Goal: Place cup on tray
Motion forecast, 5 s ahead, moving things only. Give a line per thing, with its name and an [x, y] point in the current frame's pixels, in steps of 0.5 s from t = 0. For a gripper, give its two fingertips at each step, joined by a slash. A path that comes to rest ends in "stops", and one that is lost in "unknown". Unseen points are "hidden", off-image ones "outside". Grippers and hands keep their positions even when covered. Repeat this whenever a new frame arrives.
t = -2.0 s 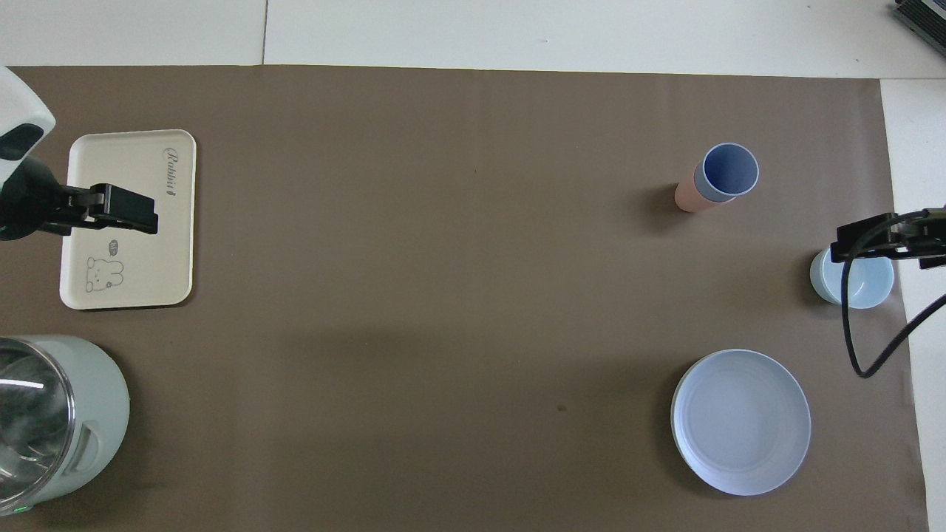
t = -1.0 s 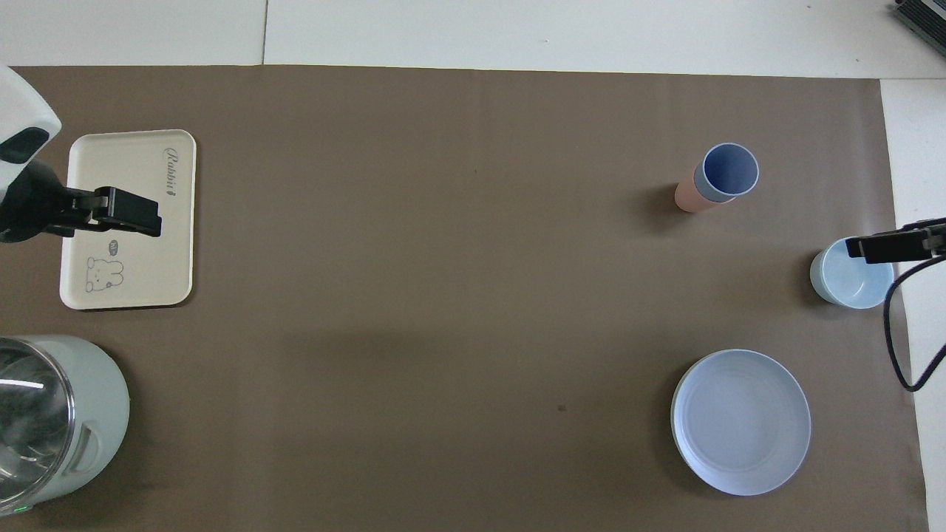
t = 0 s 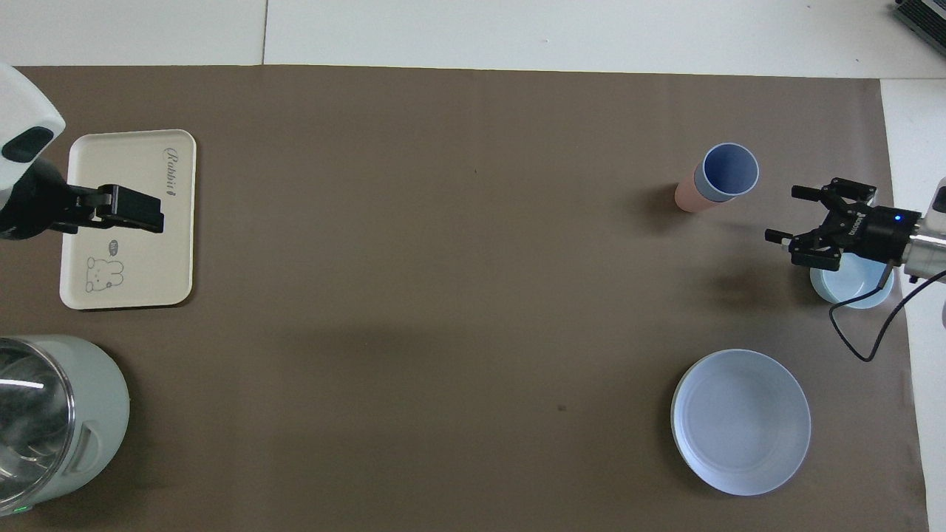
blue cup: [717, 177] [717, 177] [717, 176] [714, 175] [710, 174] [708, 175] [711, 172] [717, 147] [679, 144] [618, 168] [595, 182]
pink cup: [709, 183] [709, 183] [708, 182] [706, 181] [703, 180] [700, 181] [704, 178] [712, 159] [680, 156] [629, 179] [608, 192]
robot's left gripper: [153, 222]/[71, 224] [153, 222]/[72, 224] [153, 220]/[71, 221] [153, 219]/[71, 221] [153, 219]/[71, 220] [154, 218]/[73, 219] [154, 216]/[73, 217] [190, 215]/[115, 217] [354, 197]/[296, 217] [522, 149]/[473, 184] [563, 159]/[520, 188]
robot's right gripper: [790, 191]/[765, 231] [756, 178]/[733, 218] [740, 161]/[714, 200] [731, 163]/[706, 202] [714, 162]/[687, 200] [708, 160]/[680, 197] [705, 157]/[680, 191] [716, 133]/[686, 168] [687, 140]/[652, 177] [617, 164]/[583, 208] [615, 169]/[585, 217]

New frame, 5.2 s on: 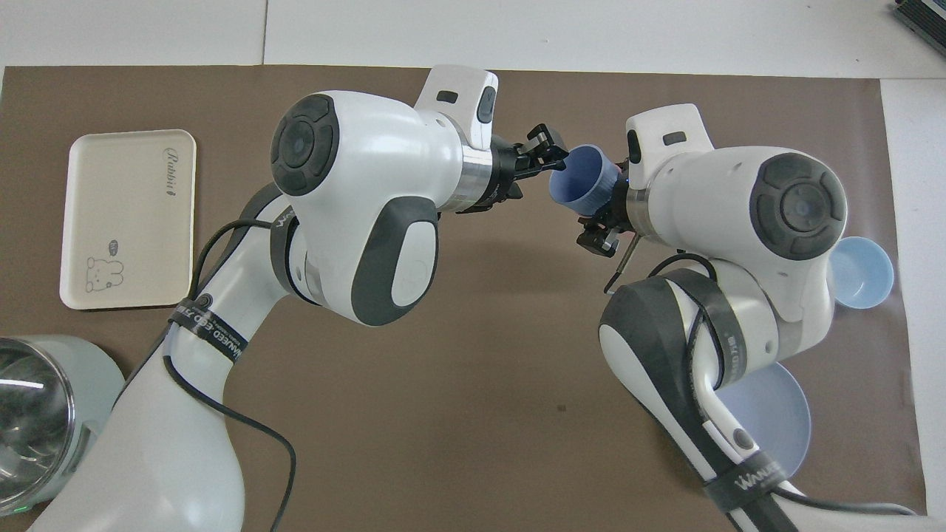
blue cup: [596, 183] [596, 182] [595, 181] [572, 166] [432, 119] [245, 91] [101, 124] [75, 162] [75, 183] stops
pink cup: [609, 194] [609, 194] [609, 193] [609, 191] [618, 185] [658, 161] [713, 148] [719, 162] [715, 177] [707, 186] [706, 190]
robot's left gripper: [557, 160]/[518, 187] [577, 180]/[546, 199] [569, 193]/[563, 196] [549, 178]/[544, 181] [414, 119]/[410, 122] [209, 91]/[204, 93] [58, 124]/[53, 124] [34, 164]/[29, 164] [41, 180]/[36, 180] [60, 179]/[12, 180] [67, 147]/outside
robot's right gripper: [617, 170]/[587, 218] [618, 169]/[587, 217] [617, 171]/[587, 219] [617, 168]/[586, 216] [616, 168]/[586, 216] [661, 126]/[623, 168] [719, 120]/[684, 153] [730, 135]/[699, 166] [720, 154]/[693, 185] [711, 164]/[685, 194] [714, 164]/[684, 200]

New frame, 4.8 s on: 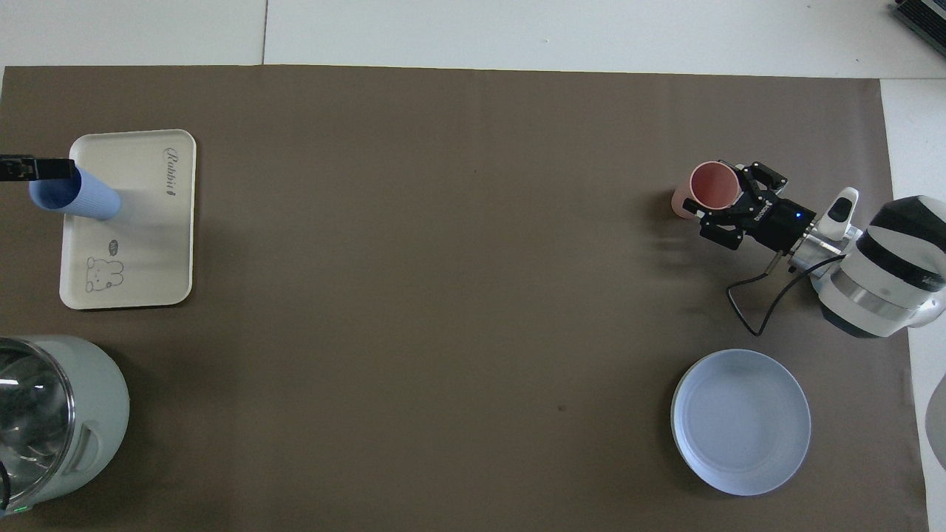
robot's left gripper: [61, 165]/outside [115, 142]/[42, 135] [149, 171]/[69, 164] [113, 216]/[26, 210] [114, 213]/[29, 210] [83, 221]/outside [91, 215]/[2, 216] [118, 215]/[29, 219] [103, 219]/[15, 222] stops
robot's right gripper: [714, 165]/[684, 200] [719, 159]/[689, 195] [753, 151]/[720, 184] [789, 151]/[746, 183] [816, 164]/[754, 190] [889, 207]/[811, 221] outside/[864, 257] [937, 268]/[853, 266] [923, 263]/[839, 262] stops

